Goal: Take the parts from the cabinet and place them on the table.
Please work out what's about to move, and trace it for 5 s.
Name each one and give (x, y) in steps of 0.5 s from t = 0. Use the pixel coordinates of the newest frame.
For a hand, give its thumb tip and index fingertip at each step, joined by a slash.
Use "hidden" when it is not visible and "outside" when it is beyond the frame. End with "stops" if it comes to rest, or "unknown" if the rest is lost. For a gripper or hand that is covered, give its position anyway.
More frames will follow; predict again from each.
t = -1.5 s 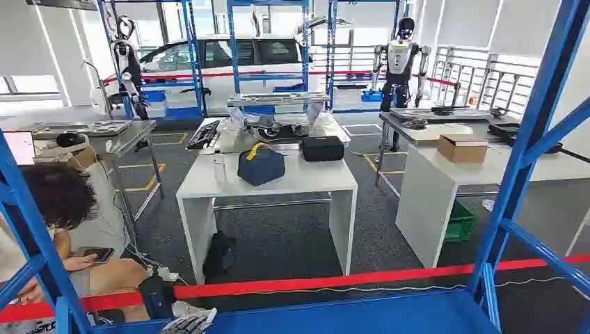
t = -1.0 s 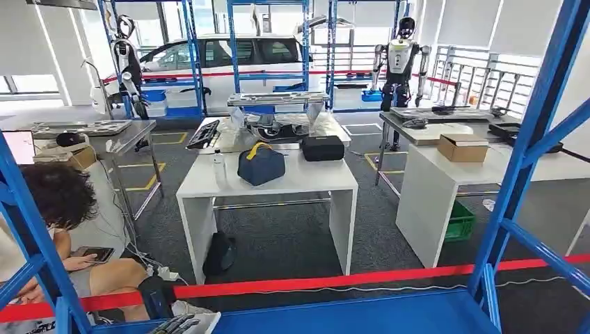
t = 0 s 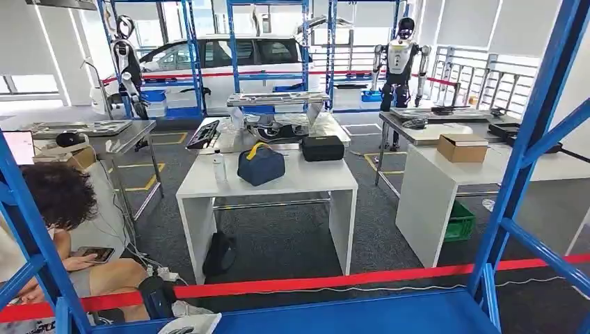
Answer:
white curved plastic part: (189, 328) (189, 328) (190, 328) (190, 328) (189, 327) (188, 326) (194, 322) (183, 302) (167, 300) (154, 310) (141, 321)
left robot hand: (185, 333)/(194, 328) (187, 333)/(196, 327) (189, 333)/(198, 326) (186, 333)/(195, 322) (183, 333)/(186, 325) (181, 333)/(177, 328) (183, 332)/(174, 326) (182, 326)/(152, 312) (171, 324)/(131, 312) outside outside

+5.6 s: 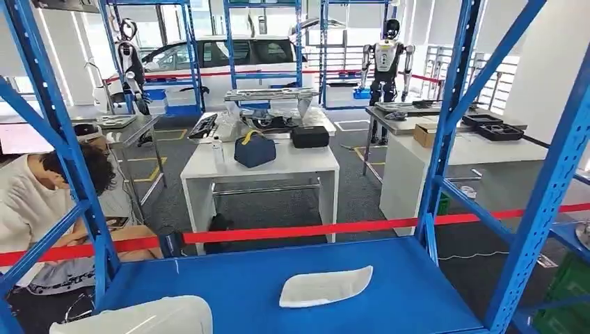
white curved plastic part: (138, 329) (155, 328) hidden hidden (216, 331) (203, 330) (193, 330) (183, 330) (167, 329) (151, 326) (143, 318)

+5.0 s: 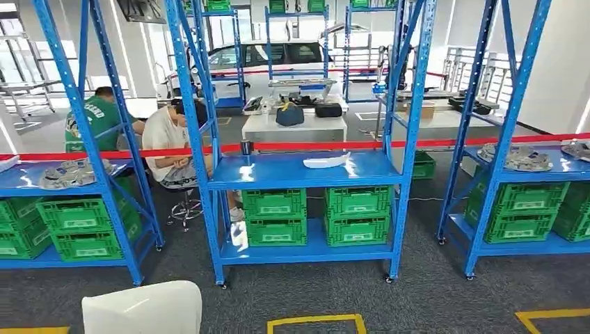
white curved plastic part: (143, 318) (144, 316) (136, 315) (104, 309) (50, 301) (32, 293) (30, 300) hidden hidden hidden hidden

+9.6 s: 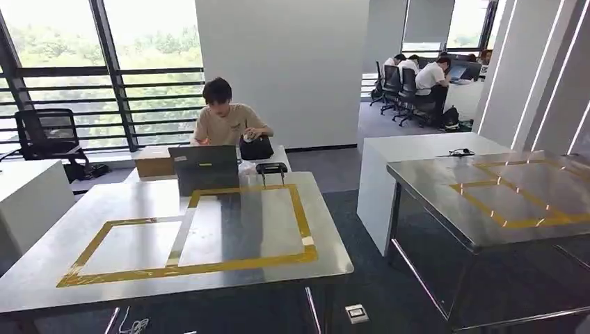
white curved plastic part: hidden hidden hidden hidden hidden hidden (53, 257) (83, 278) (134, 314) (141, 327) (127, 319)
left robot hand: outside outside outside outside outside outside (64, 279)/(45, 263) (89, 295)/(77, 278) (131, 321)/(129, 304) (147, 328)/(152, 305) (145, 320)/(153, 295)

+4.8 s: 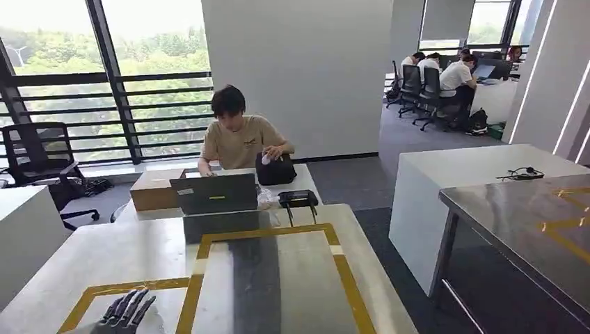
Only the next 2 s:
white curved plastic part: (127, 327) (127, 307) (126, 287) (135, 269) (147, 252)
left robot hand: (146, 323)/(154, 297) (143, 315)/(152, 291) (141, 307)/(150, 285) outside outside

